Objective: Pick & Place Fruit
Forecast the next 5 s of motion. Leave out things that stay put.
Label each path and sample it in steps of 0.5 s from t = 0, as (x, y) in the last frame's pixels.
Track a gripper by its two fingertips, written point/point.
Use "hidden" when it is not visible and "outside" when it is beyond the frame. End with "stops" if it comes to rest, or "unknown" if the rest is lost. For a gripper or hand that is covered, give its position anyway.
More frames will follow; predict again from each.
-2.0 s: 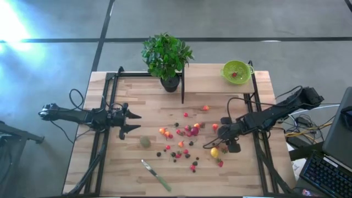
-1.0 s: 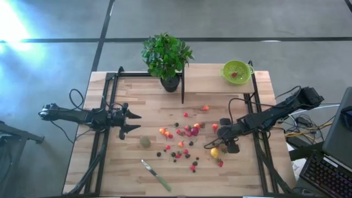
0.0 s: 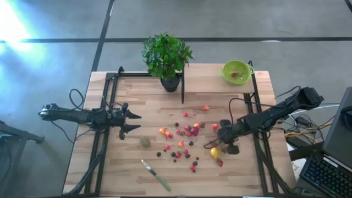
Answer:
red strawberry: (217, 145) (215, 142) (211, 131) hidden hidden hidden hidden hidden hidden hidden hidden
robot's right gripper: (220, 143)/(220, 143) (217, 144)/(217, 144) (216, 132)/(216, 132) (219, 104)/(219, 104) (229, 77)/(229, 77) (241, 71)/(241, 71) (242, 77)/(242, 77) (242, 78)/(242, 78) (241, 79)/(242, 78) (237, 75)/(240, 72) (227, 83)/(228, 82)

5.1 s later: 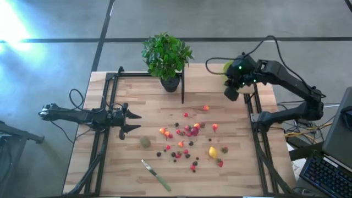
robot's right gripper: (224, 85)/(225, 84) (211, 104)/(211, 104) (206, 109)/(204, 107) (209, 113)/(204, 107) (210, 112)/(203, 106) (209, 112)/(202, 107) (210, 110)/(204, 106) (209, 111)/(205, 108) (208, 111)/(205, 109) (207, 112)/(205, 109) (207, 106)/(205, 103)

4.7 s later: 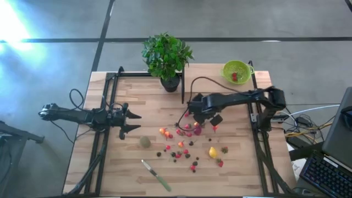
robot's right gripper: (206, 112)/(203, 109) (211, 97)/(210, 93) (229, 71)/(232, 68) (233, 72)/(236, 69) (235, 77)/(238, 74) (234, 74)/(240, 69) (225, 83)/(229, 78) (217, 99)/(219, 94) (211, 114)/(212, 110) (214, 128)/(215, 124) (218, 127)/(219, 124)

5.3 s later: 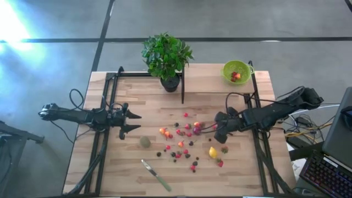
robot's right gripper: (215, 128)/(218, 122) (213, 129)/(217, 121) (212, 128)/(217, 121) (213, 128)/(218, 122) (214, 127)/(217, 123) (214, 127)/(217, 124) (207, 126)/(209, 123) (216, 102)/(218, 98) (229, 75)/(233, 71) (239, 73)/(243, 70) (241, 76)/(244, 74)

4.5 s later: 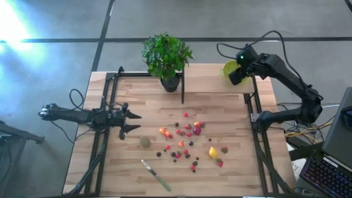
robot's right gripper: (239, 73)/(243, 70) (241, 76)/(244, 74) (240, 76)/(245, 73) (231, 74)/(235, 71) (218, 100)/(219, 97) (216, 123)/(216, 122) (214, 141)/(214, 139) (215, 149)/(215, 145) (222, 154)/(223, 147) (228, 153)/(225, 147) (224, 155)/(222, 151)

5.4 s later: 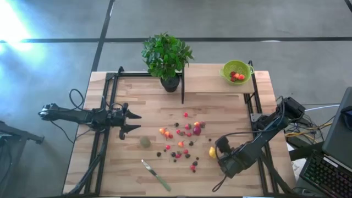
dark leafy strawberry: hidden hidden (224, 150) (224, 146) (221, 128) (217, 109) hidden hidden hidden (238, 79) (238, 79)
robot's right gripper: (225, 156)/(221, 151) (224, 155)/(221, 152) (223, 154)/(223, 154) (222, 153)/(222, 153) (216, 143)/(216, 142) (216, 107)/(217, 107) (227, 75)/(227, 75) (230, 68)/(230, 68) (226, 71)/(226, 71) (227, 71)/(227, 71) (226, 71)/(228, 68)

